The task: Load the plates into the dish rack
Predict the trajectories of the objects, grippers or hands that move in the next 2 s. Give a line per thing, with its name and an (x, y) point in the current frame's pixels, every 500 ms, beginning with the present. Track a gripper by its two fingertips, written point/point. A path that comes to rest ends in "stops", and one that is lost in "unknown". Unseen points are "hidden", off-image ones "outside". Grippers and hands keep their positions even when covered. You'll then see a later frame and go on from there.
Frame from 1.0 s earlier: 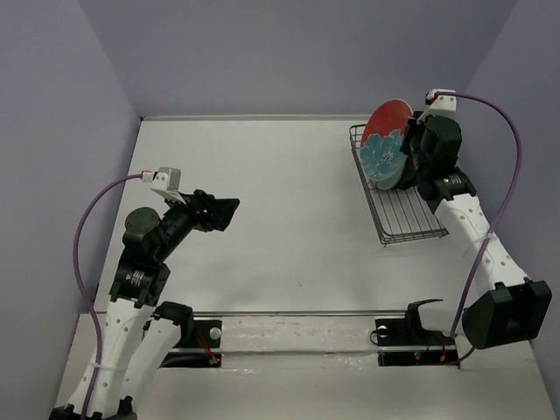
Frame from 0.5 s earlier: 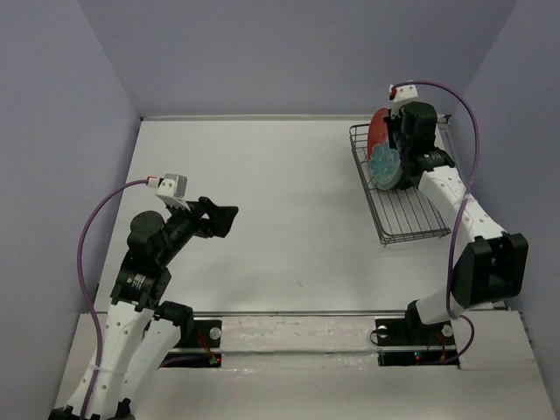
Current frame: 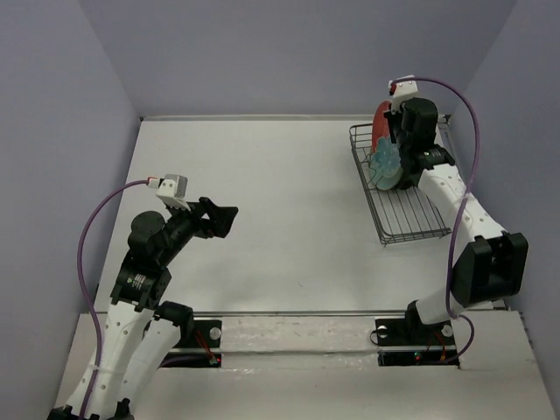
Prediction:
red and teal floral plate: (385, 140) (381, 151) (379, 157) stops
robot's left gripper: (211, 204)/(237, 208) (211, 204)/(236, 208) (210, 204)/(236, 207) (205, 202)/(231, 205) (174, 170)/(204, 176)
robot's right gripper: (402, 119)/(403, 119) (393, 132)/(394, 132) (381, 135)/(399, 132) (384, 110)/(417, 112) (389, 149)/(413, 139)

